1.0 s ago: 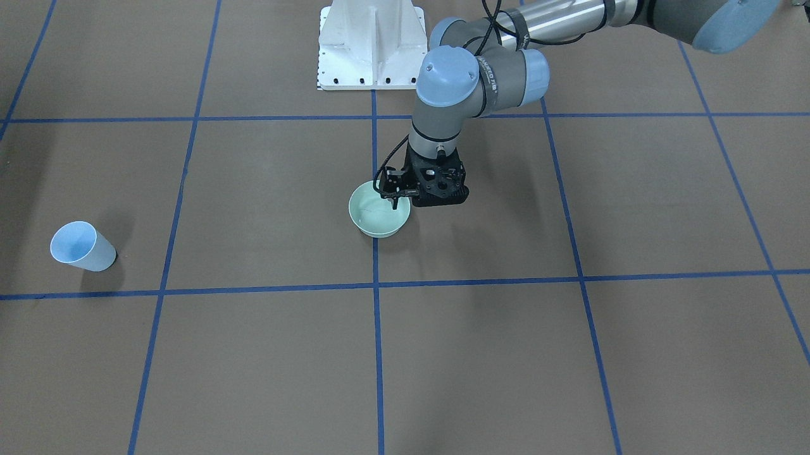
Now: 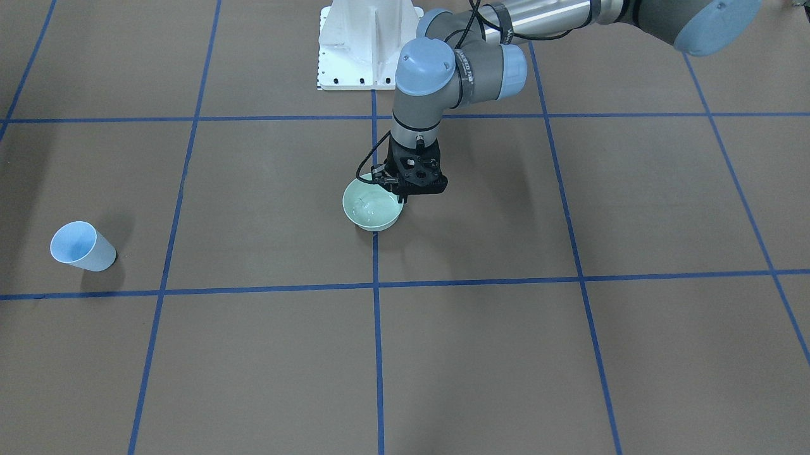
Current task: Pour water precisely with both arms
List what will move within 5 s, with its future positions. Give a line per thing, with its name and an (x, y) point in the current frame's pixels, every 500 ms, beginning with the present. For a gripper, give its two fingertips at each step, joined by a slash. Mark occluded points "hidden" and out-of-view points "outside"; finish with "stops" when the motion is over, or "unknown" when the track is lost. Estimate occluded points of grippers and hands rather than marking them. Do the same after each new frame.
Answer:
pale green bowl: (373, 203) (444, 206) (514, 208) (577, 206) (613, 206) (624, 211) (636, 216) stops
robot's left gripper: (404, 200)/(403, 200) (430, 200)/(429, 200) (525, 210)/(524, 210) (613, 213)/(612, 213) (649, 211)/(648, 211) (662, 218)/(660, 217) (682, 225)/(665, 218) (762, 229)/(713, 213) outside outside outside

